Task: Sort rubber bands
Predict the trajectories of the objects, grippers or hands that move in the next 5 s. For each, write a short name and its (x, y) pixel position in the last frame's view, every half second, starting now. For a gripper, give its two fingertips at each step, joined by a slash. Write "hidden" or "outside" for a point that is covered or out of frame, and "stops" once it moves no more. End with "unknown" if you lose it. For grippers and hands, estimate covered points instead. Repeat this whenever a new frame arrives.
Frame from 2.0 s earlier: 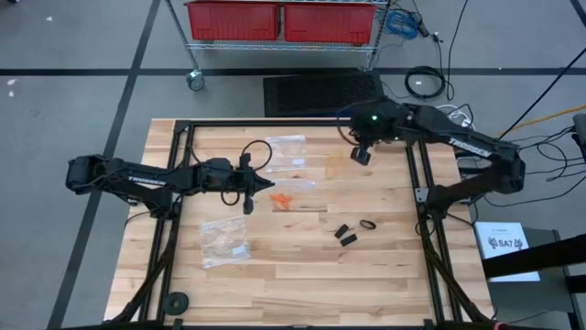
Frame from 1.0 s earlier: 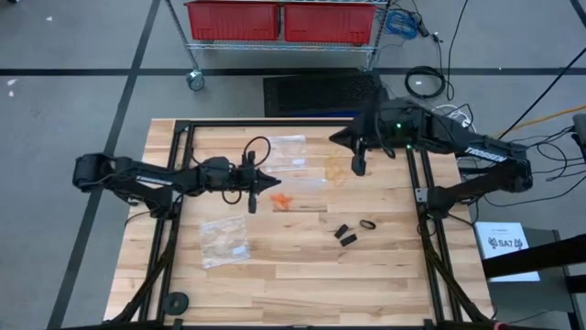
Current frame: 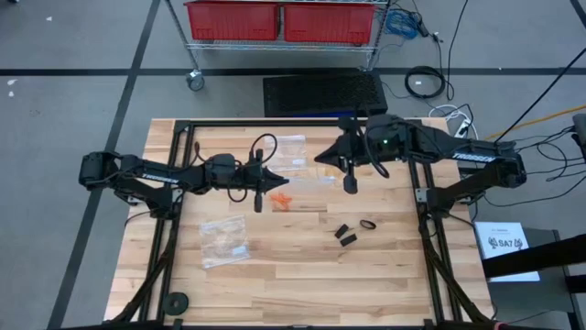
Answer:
clear zip bag: (310, 184) (310, 184) (310, 184) (308, 182) (303, 175) (299, 169) (299, 170) (299, 170) (299, 170) (299, 173) (299, 176)
yellow rubber band: (337, 175) hidden hidden hidden hidden (337, 175) (337, 175) hidden hidden hidden (298, 172)
robot's left gripper: (289, 181)/(289, 181) (289, 181)/(289, 181) (290, 182)/(290, 182) (289, 182)/(289, 182) (283, 174)/(283, 174) (279, 170)/(279, 170) (279, 171)/(279, 171) (279, 171)/(279, 171) (278, 171)/(278, 171) (279, 172)/(279, 172) (280, 176)/(280, 176)
robot's right gripper: (315, 160)/(315, 160) (307, 171)/(307, 171) (309, 178)/(309, 177) (325, 172)/(325, 164) (344, 178)/(345, 172) (342, 186)/(342, 179) (339, 177)/(339, 168) (336, 179)/(336, 176) (340, 187)/(340, 187) (319, 177)/(319, 177) (298, 166)/(298, 166)

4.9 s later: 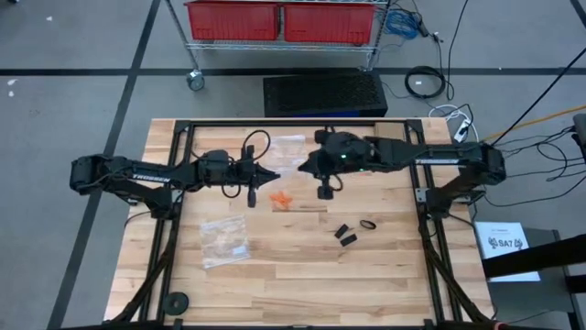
robot's right gripper: (298, 168)/(298, 168) (300, 153)/(300, 153) (299, 160)/(299, 160) (300, 163)/(300, 163) (300, 162)/(300, 162) (301, 165)/(301, 165) (301, 171)/(301, 171) (303, 166)/(303, 166) (303, 163)/(303, 163) stops

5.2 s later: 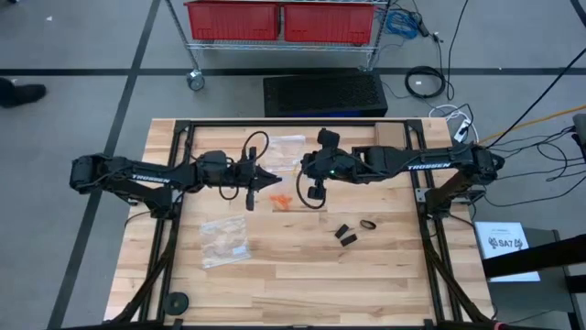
yellow rubber band: (298, 170) (297, 174) (296, 180) (296, 179) (296, 179) (296, 178) (297, 182) (297, 183) (296, 179) stops
robot's right gripper: (302, 162)/(302, 162) (300, 168)/(300, 168) (299, 174)/(299, 174) (298, 175)/(298, 175) (297, 174)/(297, 174) (299, 171)/(299, 171) (298, 179)/(298, 179) (295, 188)/(294, 182) (313, 183)/(313, 175) (336, 164)/(336, 157) (339, 155)/(339, 149)

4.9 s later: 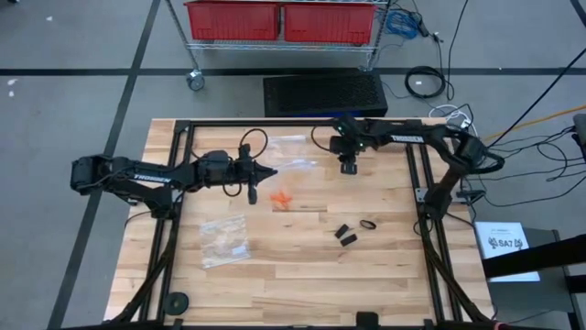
clear zip bag: (296, 171) (296, 171) (296, 171) (296, 171) (295, 171) (290, 171) (286, 170) stops
yellow rubber band: (296, 176) (296, 176) (296, 176) (296, 176) (295, 176) (291, 176) (287, 176) (284, 177) stops
yellow rubber band: (333, 163) (333, 163) (333, 163) (333, 163) hidden hidden hidden hidden hidden (318, 187) (302, 182)
robot's left gripper: (277, 172)/(277, 172) (277, 172)/(277, 172) (277, 173)/(277, 173) (277, 173)/(277, 173) (277, 174)/(277, 174) (272, 171)/(272, 171) (265, 170)/(265, 170) stops
robot's right gripper: (338, 158)/(339, 152) (343, 142)/(343, 142) (340, 161)/(340, 161) (333, 179)/(333, 179) (325, 180)/(326, 177) (326, 178)/(324, 169) (327, 182)/(322, 169) (320, 178)/(316, 164) (317, 181)/(317, 179) (324, 186)/(324, 186) (304, 183)/(304, 183)

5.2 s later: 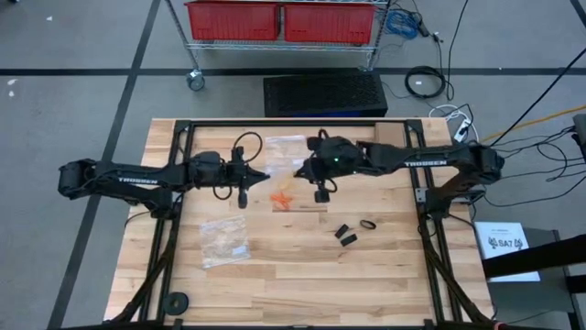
clear zip bag: (287, 176) (286, 178) (287, 177) (287, 178) (292, 176) (297, 177) (304, 181) (316, 191) (321, 196) (320, 195) (314, 194)
yellow rubber band: (284, 183) (283, 187) (286, 184) (286, 184) (290, 183) (296, 181) (303, 181) (314, 182) stops
yellow rubber band: (292, 179) (287, 174) (289, 173) (289, 180) (292, 181) (297, 181) (304, 181) (315, 182) (319, 183) stops
robot's left gripper: (270, 177)/(270, 177) (271, 177)/(271, 177) (271, 176)/(271, 176) (271, 176)/(271, 176) (276, 175)/(276, 175) (276, 175)/(276, 175) (281, 169)/(281, 169) (308, 186)/(308, 186) (316, 195)/(316, 204) (313, 184)/(313, 192) (310, 180)/(309, 187)
robot's right gripper: (294, 173)/(294, 173) (290, 172)/(290, 172) (291, 174)/(291, 171) (293, 184)/(292, 175) (300, 181)/(298, 172) (331, 188)/(330, 179) (332, 191)/(334, 184) (338, 198)/(339, 191) (340, 206)/(346, 201) (342, 199)/(351, 198) (338, 192)/(344, 191)

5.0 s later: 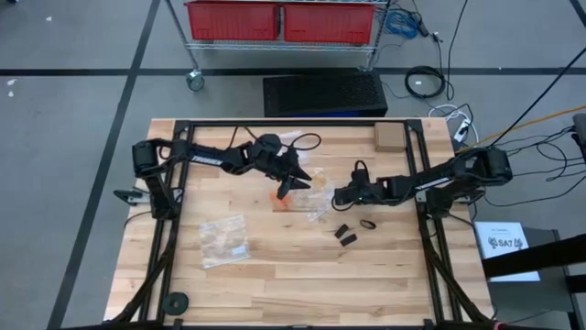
clear zip bag: (314, 194) (312, 194) (311, 194) (312, 188) (311, 187) (310, 185) (311, 180) (311, 184) (311, 191) stops
yellow rubber band: (319, 182) (317, 181) (316, 181) (312, 175) (311, 173) (311, 173) (312, 171) (312, 178) (311, 190) stops
yellow rubber band: (320, 182) (318, 181) (317, 181) (313, 175) (312, 173) (312, 173) (313, 171) (313, 179) (312, 191) stops
robot's left gripper: (310, 180)/(309, 187) (309, 178)/(308, 185) (309, 178)/(308, 185) (308, 174)/(308, 180) (308, 171)/(307, 177) (308, 168)/(308, 175) (307, 166)/(306, 172) (311, 166)/(309, 173) (316, 172)/(314, 180) stops
robot's right gripper: (338, 192)/(344, 191) (332, 194)/(333, 194) (343, 202)/(345, 201) (343, 176)/(343, 176) (334, 186)/(342, 186) (332, 180)/(334, 180) (330, 167)/(330, 167) (331, 175)/(331, 175) (330, 179)/(330, 179) stops

